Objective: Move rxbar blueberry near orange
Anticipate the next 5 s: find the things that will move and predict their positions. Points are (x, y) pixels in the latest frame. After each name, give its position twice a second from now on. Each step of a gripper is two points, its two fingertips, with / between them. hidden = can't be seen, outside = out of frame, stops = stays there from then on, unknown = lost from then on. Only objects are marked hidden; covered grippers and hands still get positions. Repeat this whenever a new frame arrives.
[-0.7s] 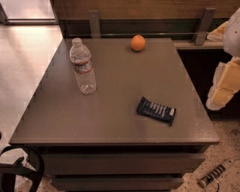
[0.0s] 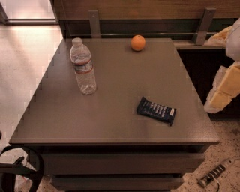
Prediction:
dark blue rxbar: (156, 111) (156, 111) (156, 111) (156, 111) (156, 111) (156, 111) (156, 111) (156, 111) (155, 111) (152, 111) (150, 113)
robot gripper: (208, 109)/(209, 41) (200, 121)/(212, 61) (192, 133)/(216, 81) (180, 124)/(205, 77) (173, 124)/(197, 78) (166, 127)/(191, 82) (156, 131)/(182, 87) (148, 135)/(175, 93) (145, 134)/(169, 97) (144, 127)/(162, 100) (145, 119)/(155, 104)

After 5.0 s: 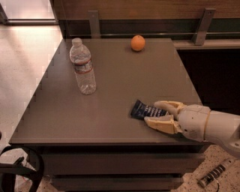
dark blue rxbar: (150, 113) (151, 111) (157, 109) (172, 95) (185, 79) (192, 61) (189, 47) (182, 39) (171, 38) (161, 40) (161, 47)
robot gripper: (145, 119)/(155, 104) (146, 118)/(155, 104) (151, 114)/(160, 102) (167, 99)/(176, 88) (179, 82)/(189, 73) (187, 64)/(197, 56) (184, 51)/(194, 43) (178, 43)/(188, 35) (167, 42)/(177, 34) (158, 42)/(169, 35) (159, 42)/(171, 34)

